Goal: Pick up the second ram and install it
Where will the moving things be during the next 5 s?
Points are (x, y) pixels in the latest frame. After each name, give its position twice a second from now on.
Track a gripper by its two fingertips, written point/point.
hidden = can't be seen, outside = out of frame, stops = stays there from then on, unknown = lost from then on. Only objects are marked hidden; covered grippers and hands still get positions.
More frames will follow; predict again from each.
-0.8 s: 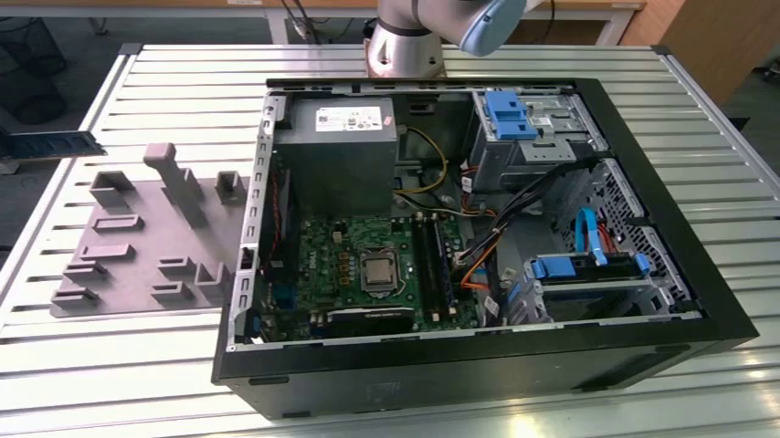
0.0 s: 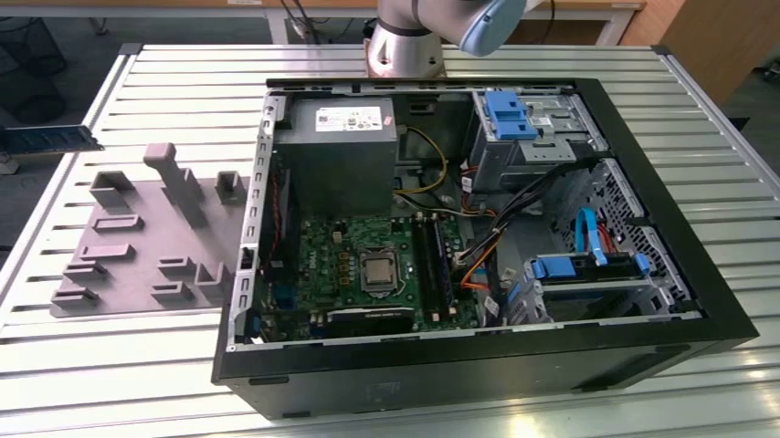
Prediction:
dark blue RAM stick: (0, 141) (0, 139) (0, 137) (0, 135) (0, 133) (0, 130) (0, 128) (0, 125) (10, 125) (20, 125) (31, 124)
gripper: (6, 169)/(4, 173) (3, 166)/(1, 170) (2, 165)/outside (1, 165)/outside (1, 165)/outside outside outside outside outside (19, 154)/(17, 158) (31, 153)/(29, 157)

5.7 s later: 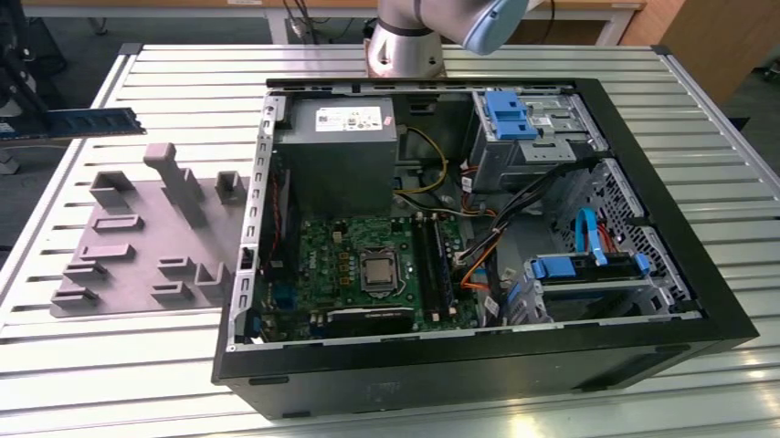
dark blue RAM stick: (45, 124) (71, 124) (96, 123) (122, 123) (139, 123) (160, 122) (180, 122) (206, 122) (225, 122) (247, 121) (260, 120)
gripper: (47, 153)/(46, 156) (65, 152)/(63, 155) (91, 151)/(89, 154) (116, 150)/(114, 153) (136, 149)/(135, 152) (156, 148)/(155, 151) (176, 147)/(175, 150) (198, 146)/(197, 150) (219, 145)/(218, 149) (237, 145)/(237, 148) (255, 144)/(254, 147)

